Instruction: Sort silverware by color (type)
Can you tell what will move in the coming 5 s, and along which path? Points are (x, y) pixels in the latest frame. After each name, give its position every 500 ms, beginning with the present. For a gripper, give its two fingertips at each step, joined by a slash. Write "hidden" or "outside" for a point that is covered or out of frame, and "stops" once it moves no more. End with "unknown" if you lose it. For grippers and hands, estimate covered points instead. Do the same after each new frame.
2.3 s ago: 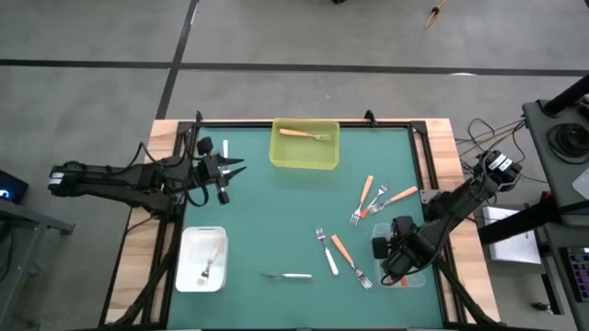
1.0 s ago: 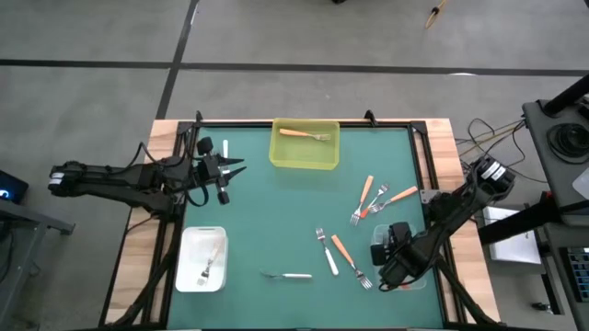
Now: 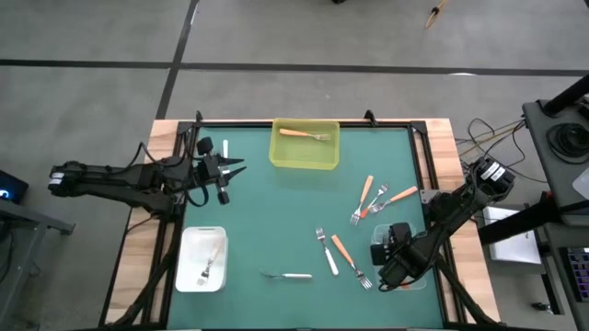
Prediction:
robot's right gripper: (398, 251)/(398, 251) (395, 250)/(401, 250) (396, 250)/(403, 250) (398, 265)/(404, 265) (395, 260)/(403, 260) (394, 260)/(401, 260) (397, 260)/(398, 260) (398, 260)/(398, 260) (400, 259)/(400, 259) (398, 254)/(399, 254) (392, 246)/(392, 246)

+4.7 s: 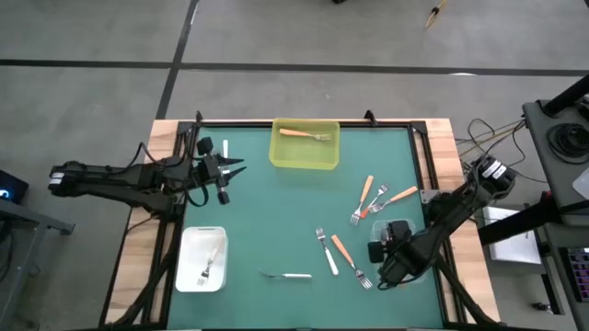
clear plastic container: (399, 252) (399, 252) (399, 253) (399, 254) (399, 254) (399, 254) (399, 254) (399, 254) (399, 254) (400, 257) (401, 264)
robot's right gripper: (394, 248)/(394, 248) (392, 245)/(393, 245) (394, 248)/(395, 248) (394, 247)/(397, 247) (397, 246)/(400, 245) (393, 233)/(393, 233) (392, 243)/(393, 243) (388, 247)/(398, 246) (389, 245)/(396, 245) stops

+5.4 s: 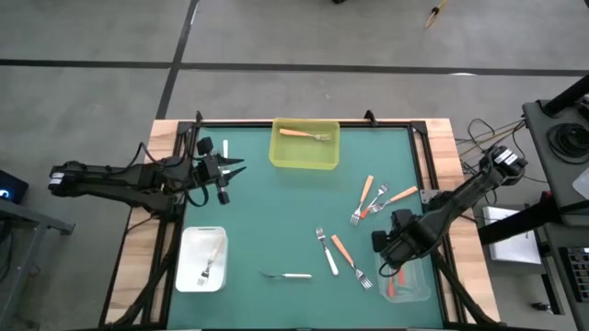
red-handled fork: (398, 258) (397, 256) (396, 263) (396, 267) (397, 270) (400, 277) (402, 279) (405, 280) (408, 279) (410, 273) (411, 267)
red-handled fork: (389, 270) (389, 270) (389, 270) (389, 272) (389, 276) (390, 280) (390, 282) (390, 282) (390, 281) (391, 274) (391, 267)
robot's right gripper: (397, 243)/(397, 243) (398, 241)/(398, 241) (395, 250)/(395, 250) (394, 256)/(395, 256) (394, 254)/(395, 254) (395, 264)/(396, 264) (396, 266)/(396, 266) (399, 269)/(399, 269) (405, 274)/(405, 274) (404, 272)/(404, 272) (407, 257)/(408, 257)

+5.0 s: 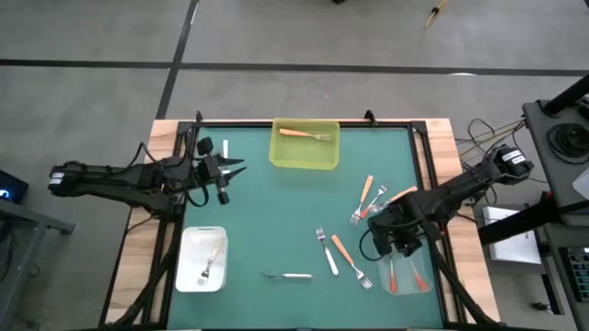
robot's left gripper: (244, 161)/(246, 166) (244, 161)/(245, 166) (244, 161)/(245, 166) (244, 161)/(245, 166) (244, 161)/(246, 166) (244, 161)/(246, 166) (244, 158)/(245, 163) (237, 137)/(240, 142) (245, 125)/(249, 130) stops
robot's right gripper: (407, 257)/(408, 257) (397, 257)/(397, 257) (397, 258)/(397, 257) (393, 258)/(393, 258) (400, 248)/(400, 248) (399, 247)/(399, 247) (401, 247)/(401, 247) (402, 252)/(402, 252) (404, 260)/(404, 260) (400, 258)/(401, 258) (399, 258)/(400, 257)

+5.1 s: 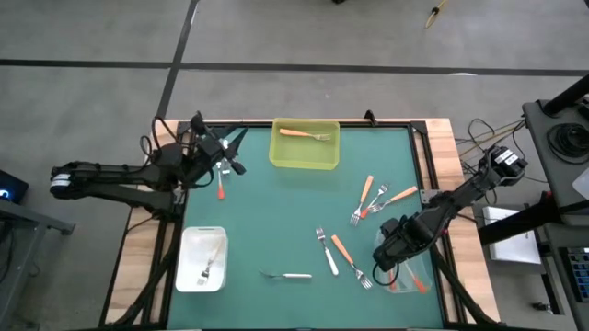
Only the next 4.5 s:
robot's left gripper: (243, 122)/(247, 127) (243, 122)/(247, 127) (243, 122)/(247, 127) (246, 127)/(250, 131) (251, 141)/(254, 146) (271, 191)/(271, 196) (304, 212)/(303, 217) (330, 239)/(329, 244) (347, 248)/(346, 252) (349, 252)/(347, 257)
robot's right gripper: (399, 257)/(400, 257) (398, 256)/(400, 255) (397, 258)/(398, 257) (368, 241)/(370, 240) (347, 229)/(348, 228) (343, 248)/(343, 246) (349, 216)/(350, 215) (361, 195)/(362, 193) (371, 187)/(372, 185) (374, 183)/(375, 182)

